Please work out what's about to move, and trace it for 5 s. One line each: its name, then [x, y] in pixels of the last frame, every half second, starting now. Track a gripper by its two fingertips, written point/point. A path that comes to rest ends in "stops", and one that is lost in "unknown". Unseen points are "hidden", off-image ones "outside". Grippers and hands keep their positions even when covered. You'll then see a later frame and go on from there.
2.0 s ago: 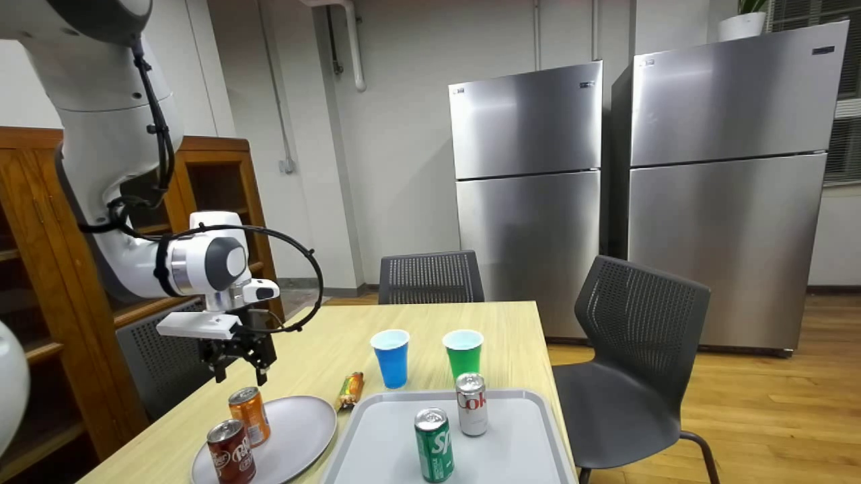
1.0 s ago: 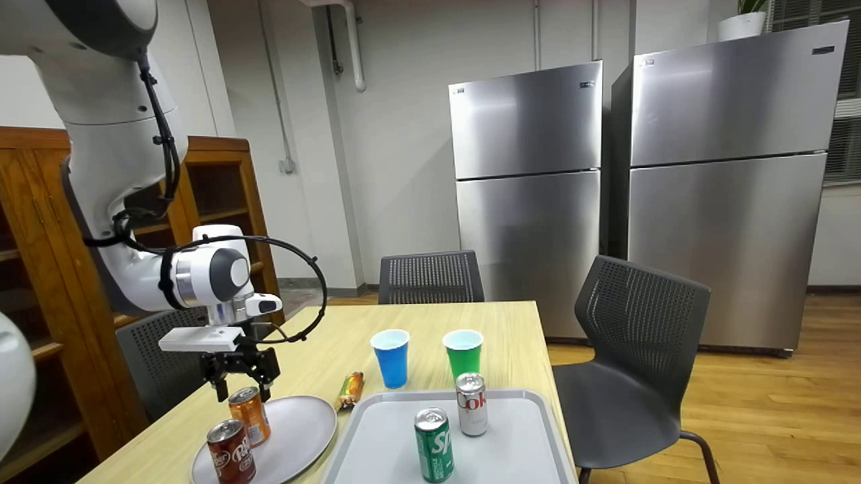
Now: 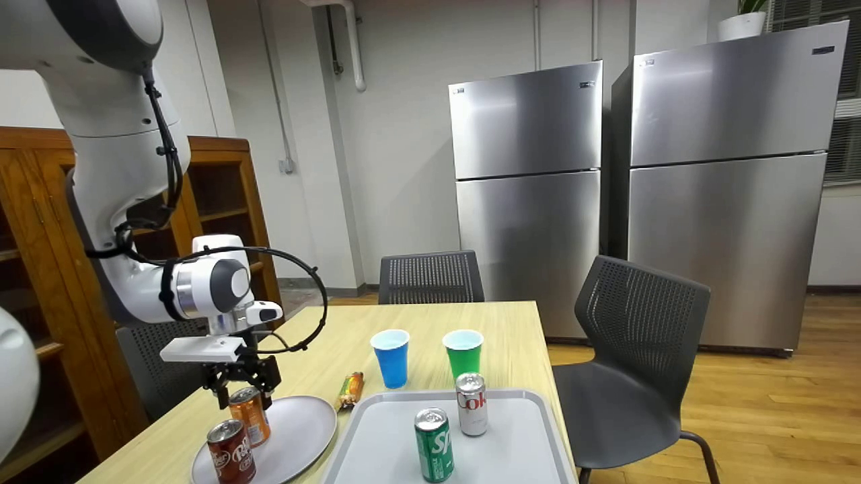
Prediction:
orange soda can: [249, 417] [249, 417] [250, 412] [261, 396] [285, 384] [314, 383] [349, 386] [376, 386] [389, 385] [392, 389] [393, 394]
gripper: [268, 405]/[228, 406] [263, 408]/[236, 408] [262, 405]/[235, 406] [272, 384]/[246, 384] [298, 376]/[274, 374] [324, 377]/[301, 373] [357, 381]/[336, 375] [385, 381]/[365, 373] [398, 381]/[379, 371] [400, 386]/[382, 376] [402, 393]/[383, 383]

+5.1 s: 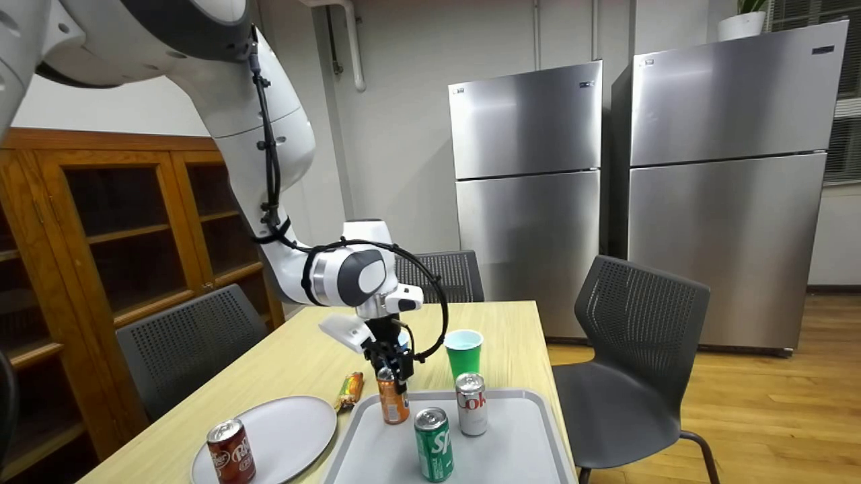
gripper: [402, 391]/[382, 380] [405, 369]/[377, 356] [398, 343]/[368, 331] [376, 343]/[345, 335] [346, 348]/[314, 341] [314, 357]/[283, 350] [306, 361]/[274, 354] [298, 364]/[265, 358] [261, 382]/[228, 376] [227, 406]/[196, 394] [220, 419]/[190, 403]

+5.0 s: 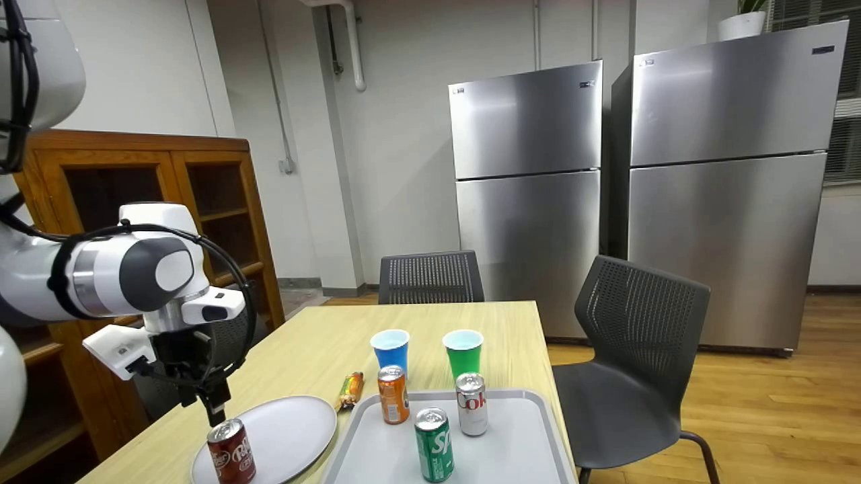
dark red Dr Pepper can: [231, 453] [231, 453] [231, 453] [231, 453] [231, 454] [230, 454] [230, 454] [245, 431] [273, 398] [311, 399] [350, 401]
gripper: [220, 419]/[190, 403] [228, 426]/[198, 409] [233, 436]/[204, 418] [241, 438]/[212, 419] [243, 440]/[213, 422] [240, 441]/[219, 428] [239, 440]/[218, 428] [251, 416]/[230, 404] [281, 387]/[262, 374] [319, 384]/[300, 369] [358, 391]/[338, 374]

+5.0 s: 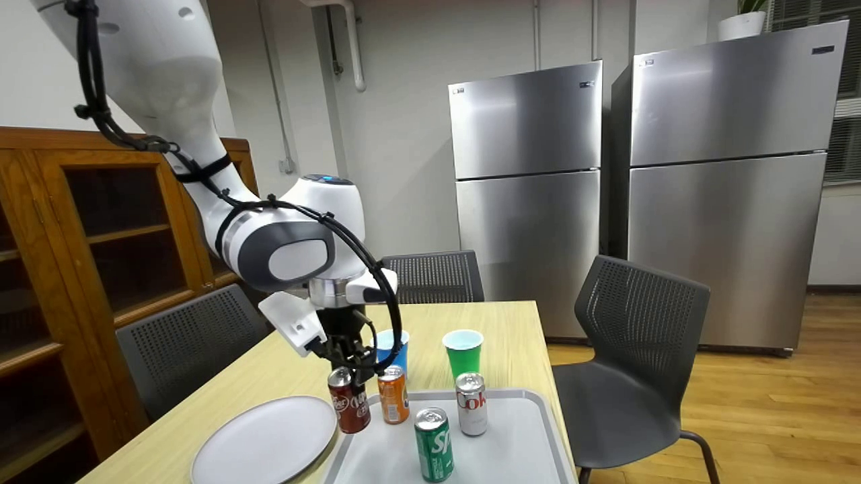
dark red Dr Pepper can: [350, 401] [370, 416] [370, 429] [370, 438] stops
gripper: [358, 391]/[338, 374] [382, 406]/[360, 389] [382, 418]/[359, 402] [382, 426]/[358, 411] [385, 429]/[359, 414] [395, 416]/[357, 398] [402, 381]/[360, 371] [380, 357]/[334, 352] [348, 354]/[300, 351] [326, 352]/[280, 350] [312, 348]/[267, 346]

